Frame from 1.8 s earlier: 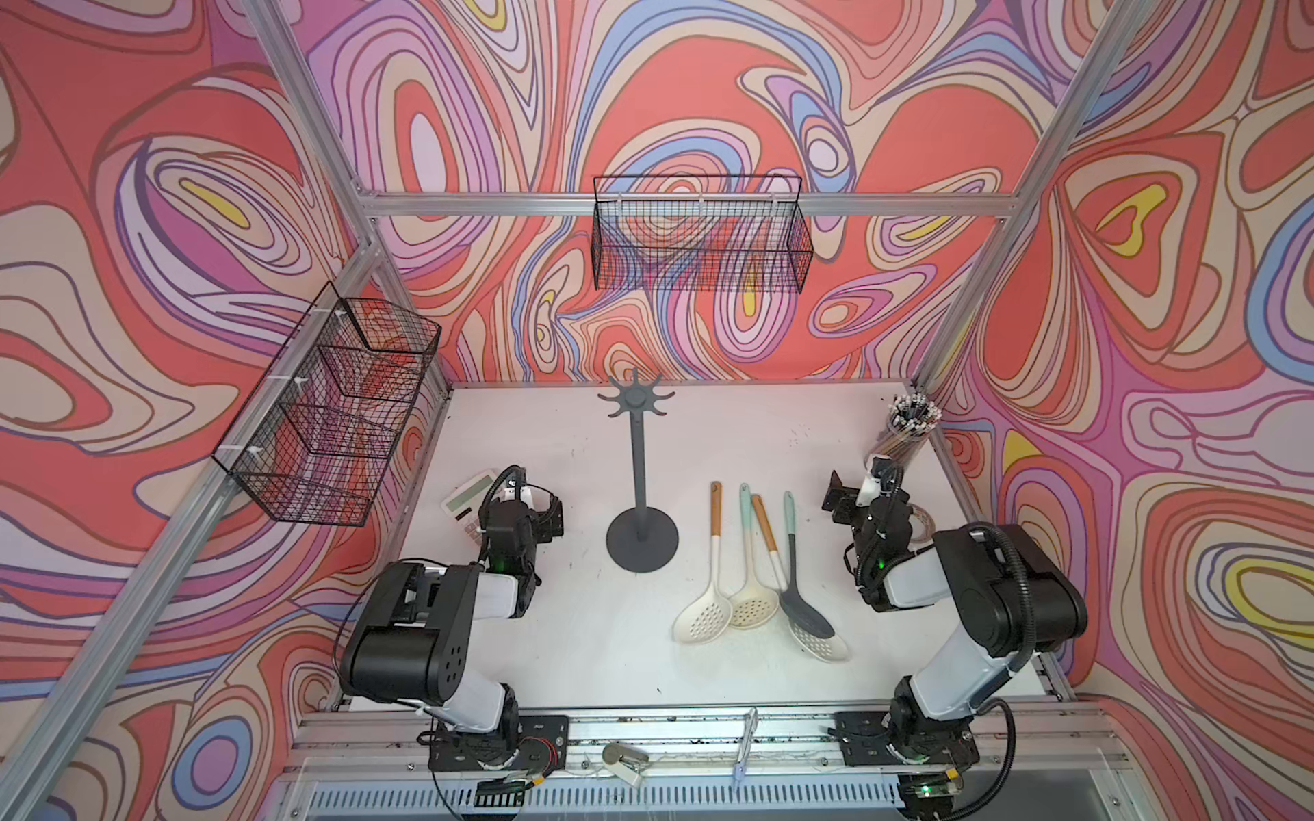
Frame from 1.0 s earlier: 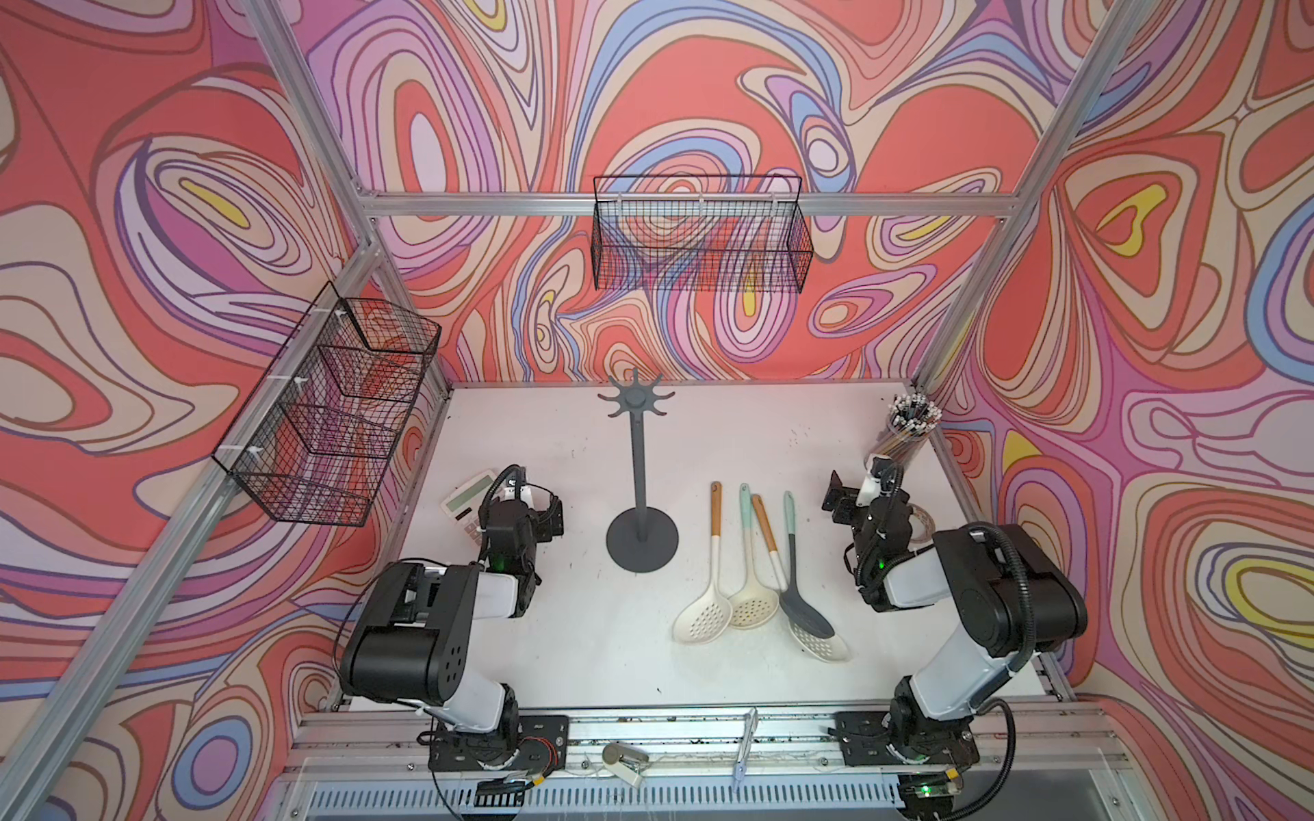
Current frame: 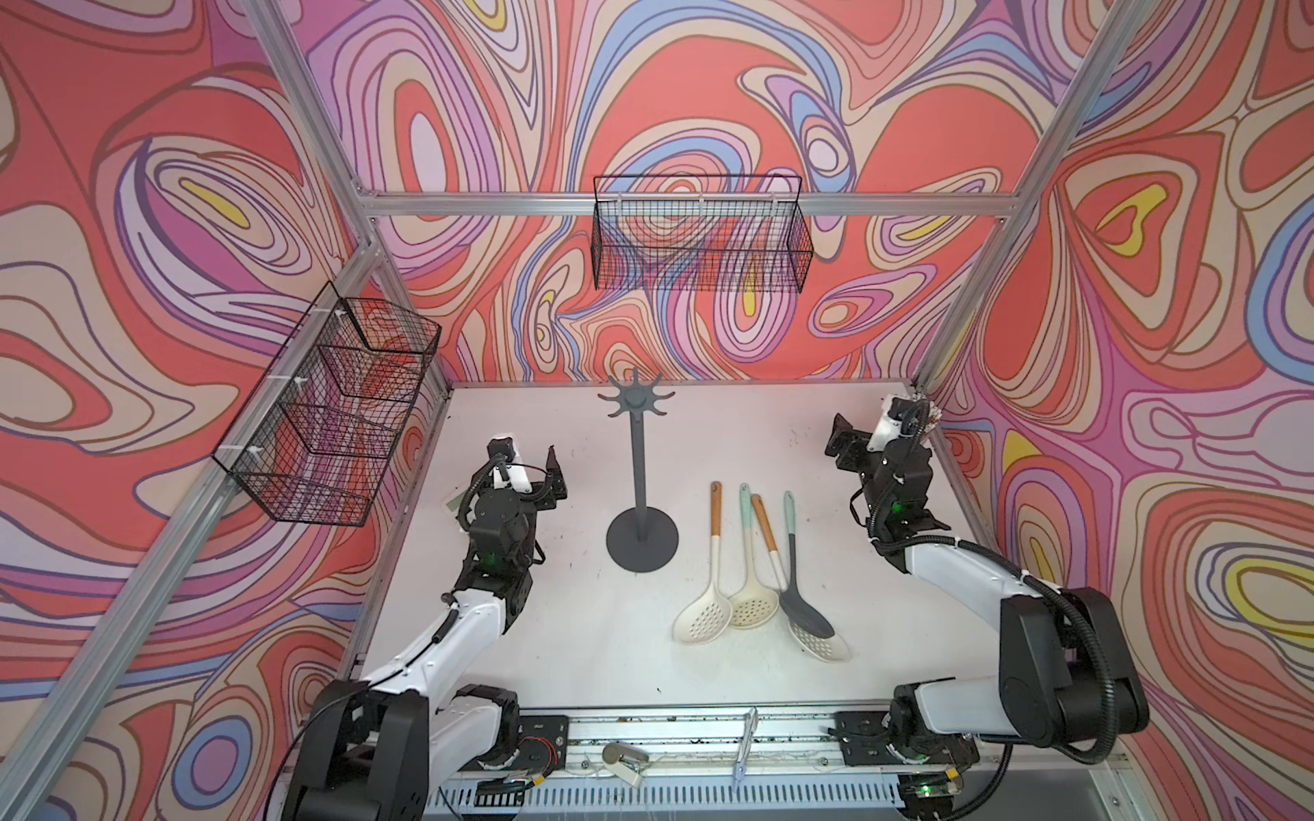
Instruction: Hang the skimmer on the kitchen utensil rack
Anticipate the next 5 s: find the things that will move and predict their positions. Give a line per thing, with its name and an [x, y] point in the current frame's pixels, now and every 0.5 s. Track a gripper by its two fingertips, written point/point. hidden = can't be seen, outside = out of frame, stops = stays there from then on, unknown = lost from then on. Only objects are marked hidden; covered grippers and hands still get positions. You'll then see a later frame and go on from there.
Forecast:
dark grey skimmer with mint handle: [799, 579] [799, 579] [799, 579] [799, 579] [799, 579] [797, 577] [807, 551] [810, 523] [782, 491] [769, 475] [759, 466]
robot's left gripper: [500, 455]/[552, 449] [563, 443]/[606, 453] [572, 444]/[615, 458] [576, 444]/[618, 459] [580, 445]/[622, 461] [580, 445]/[622, 461] [581, 445]/[623, 461] [588, 447]/[629, 465] [611, 452]/[652, 477] [630, 450]/[660, 467] [644, 450]/[656, 458]
robot's right gripper: [835, 417]/[882, 426] [739, 461]/[775, 459] [775, 523]/[805, 527] [780, 544]/[801, 551] [781, 549]/[797, 555] [783, 549]/[787, 550] [795, 547]/[799, 548] [802, 486]/[806, 487] [758, 458]/[762, 457] [742, 443]/[745, 441] [731, 440]/[734, 438]

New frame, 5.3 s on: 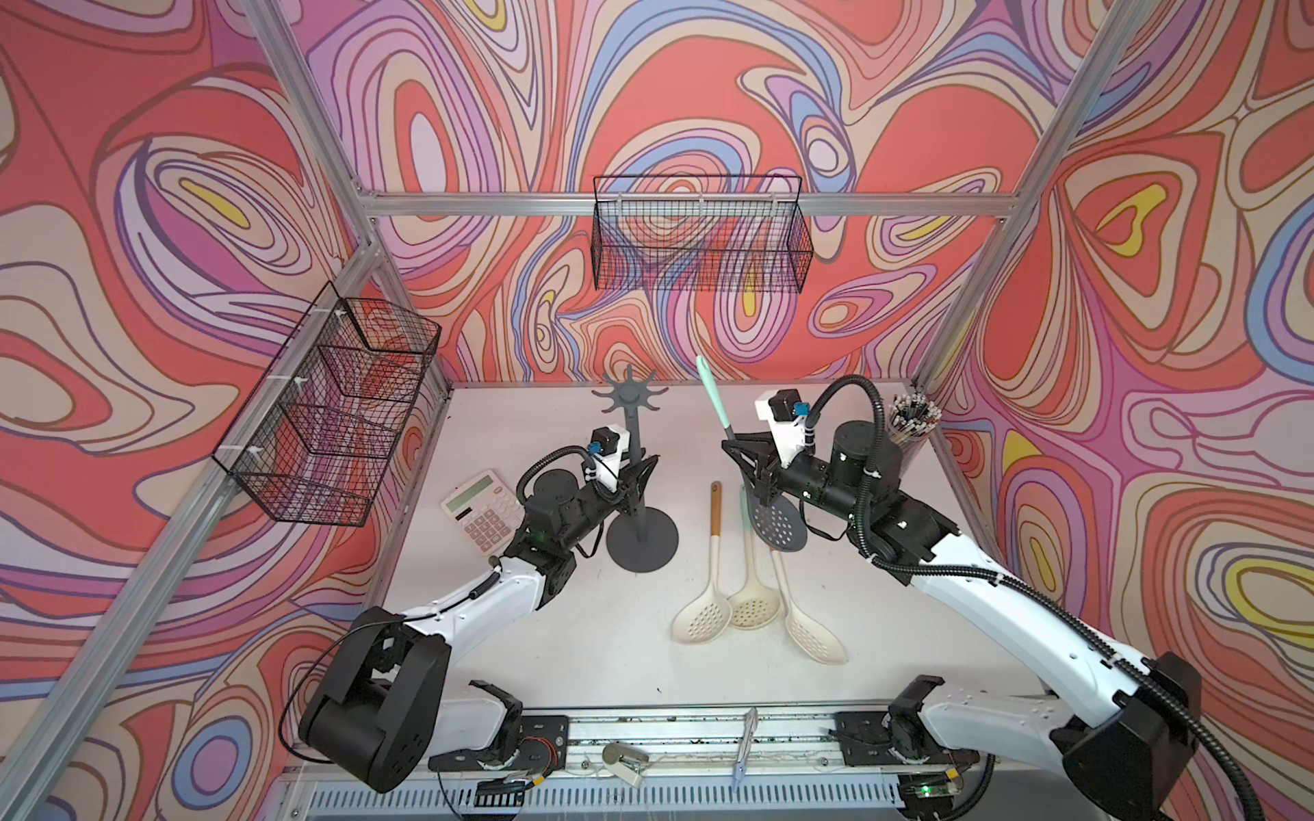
dark grey skimmer with mint handle: [751, 468] [739, 478] [730, 484] [724, 486] [719, 486] stops
robot's right gripper: [723, 443]/[727, 440] [710, 457]/[713, 454] [701, 461]/[704, 457] [697, 465]/[700, 462] [691, 466]/[694, 463] [688, 465]/[690, 462] [687, 471]/[690, 467] [700, 466]/[703, 462] [700, 471]/[703, 468] stops

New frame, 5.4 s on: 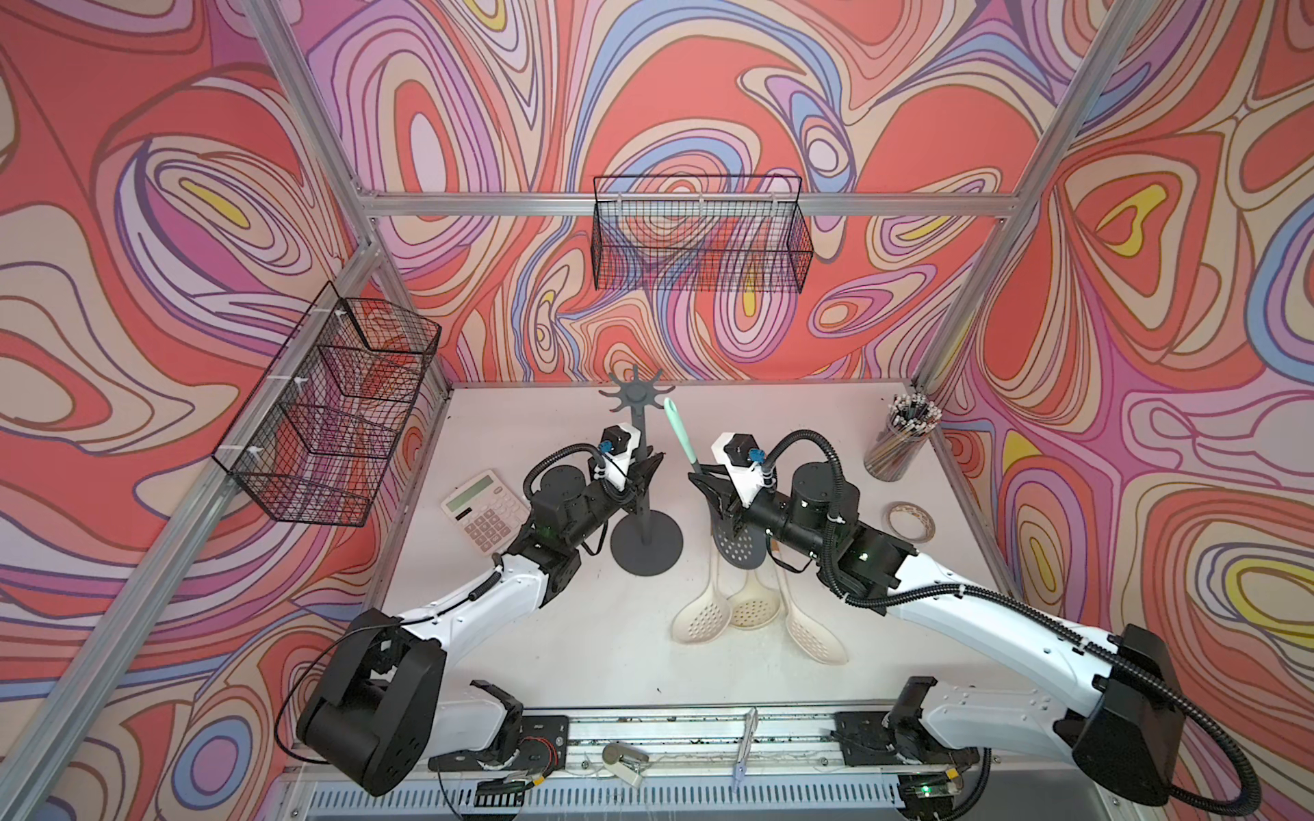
dark grey skimmer with mint handle: [717, 495] [708, 493] [702, 491] [705, 483] [712, 480] [721, 480] [731, 475] [733, 470] [731, 466] stops
robot's right gripper: [690, 475]/[693, 471] [687, 476]/[691, 473] [679, 475]/[682, 472] [686, 475]/[688, 473] [696, 475]/[698, 473] [703, 472]/[705, 470] [716, 457]/[719, 455] [714, 449]/[716, 447] [712, 442]/[714, 441] stops

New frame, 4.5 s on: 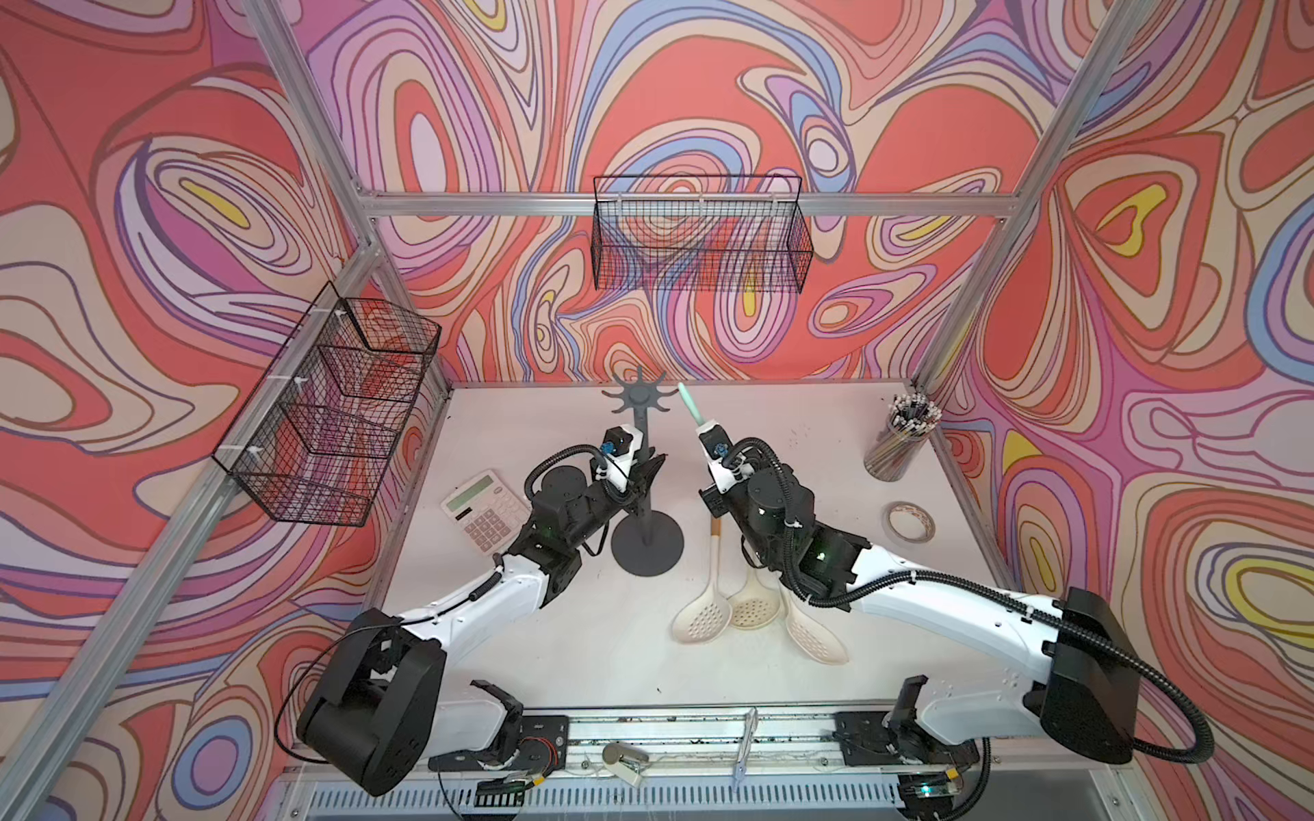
dark grey skimmer with mint handle: [729, 466] [724, 462] [720, 462] [717, 462] [708, 464] [698, 467] [685, 468] [673, 468] stops
robot's right gripper: [708, 444]/[710, 442] [708, 439]/[710, 438] [709, 438]/[711, 437] [705, 441]/[707, 439] [698, 443]/[700, 442] [684, 460]/[697, 453] [695, 477]/[719, 464] [724, 481]/[745, 474] [771, 477]/[786, 479] [757, 498]/[769, 499] [762, 495]/[772, 497]

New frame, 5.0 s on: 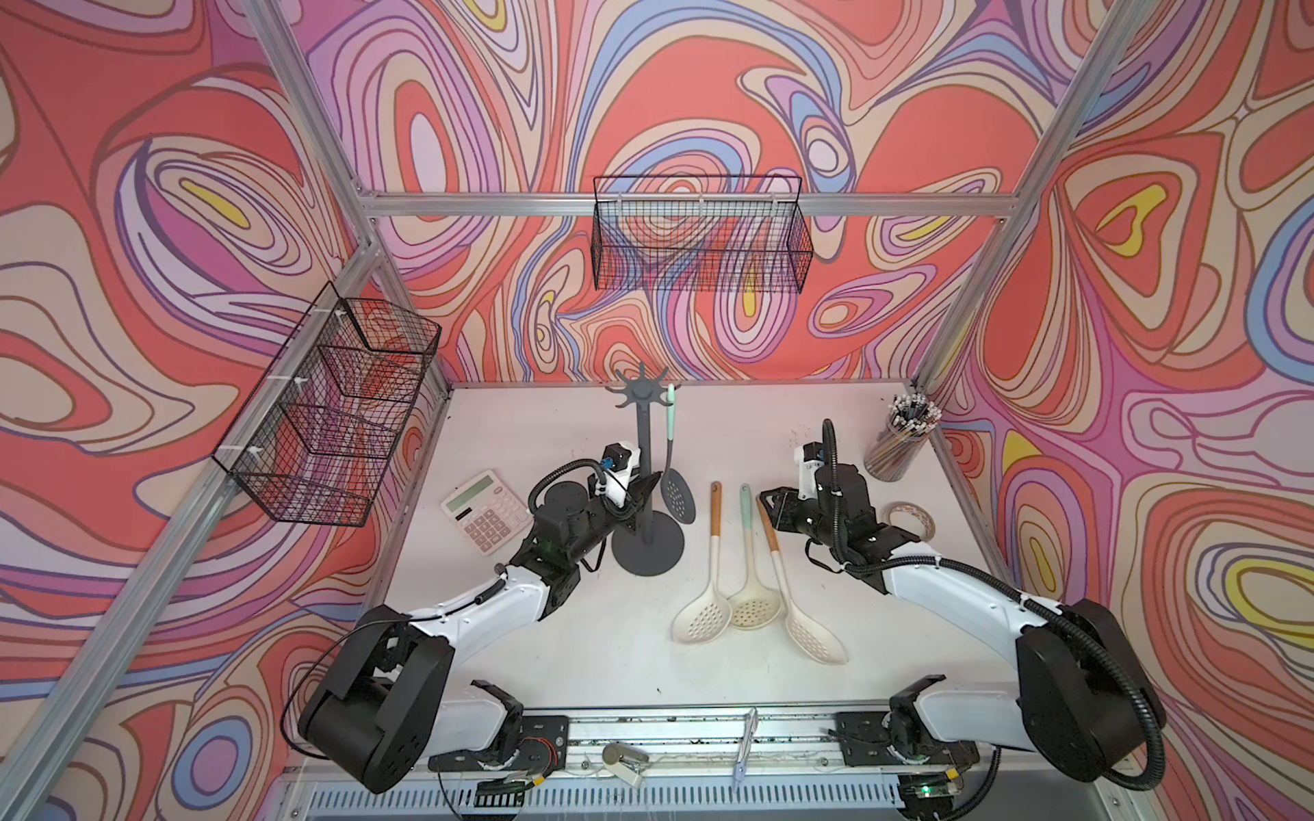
cream skimmer with wooden handle: [792, 591] [792, 591] [792, 591] [792, 593] [793, 591] [798, 585] [803, 527] [773, 509] [744, 508] [723, 510] [722, 486]
robot's right gripper: [762, 495]/[772, 497] [764, 490]/[777, 491] [771, 532]/[784, 534] [775, 551]/[784, 552] [769, 547]/[775, 548] [788, 542]/[794, 543] [803, 479]/[809, 479] [789, 458]/[795, 456] [713, 478]/[719, 473] [705, 468]/[711, 464] [700, 445]/[707, 441]

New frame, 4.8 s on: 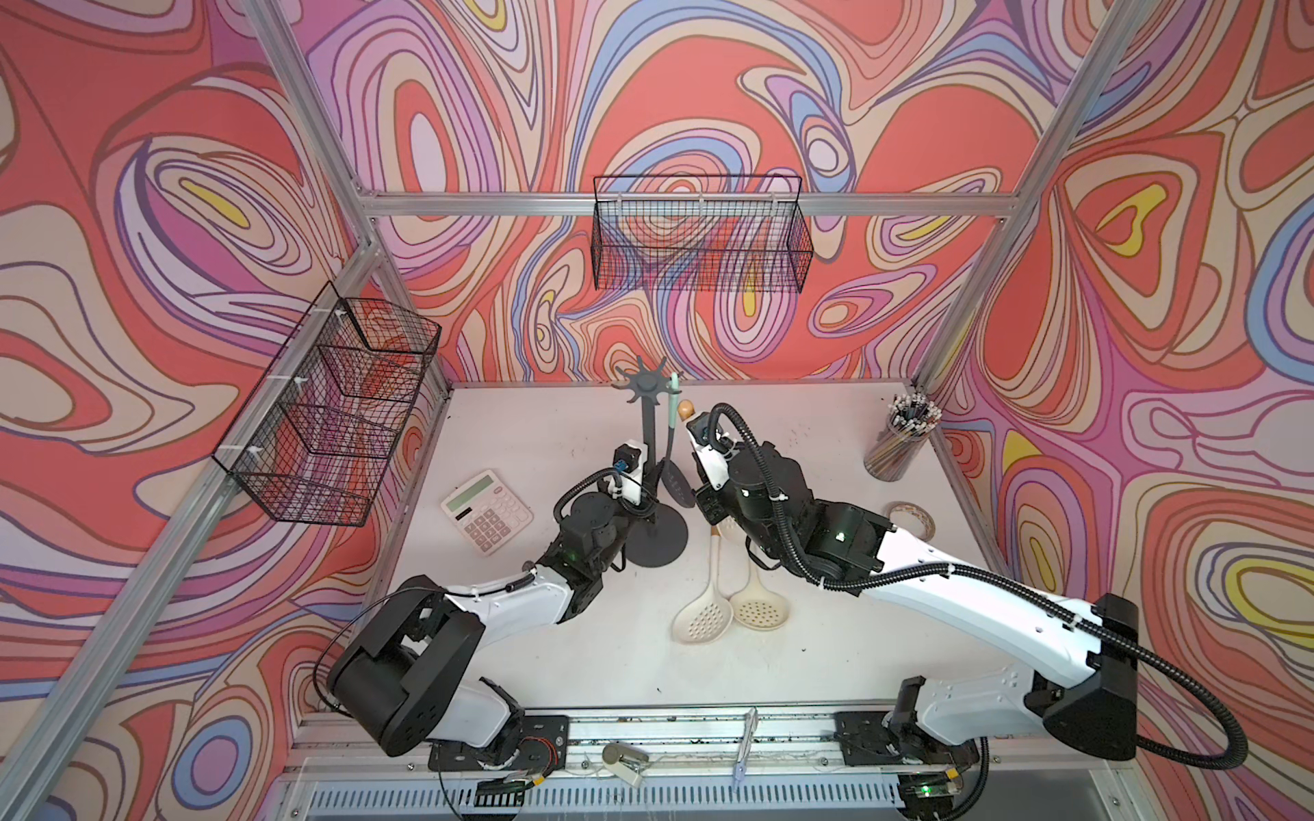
cream skimmer with wooden handle: [721, 495] [725, 468] stops

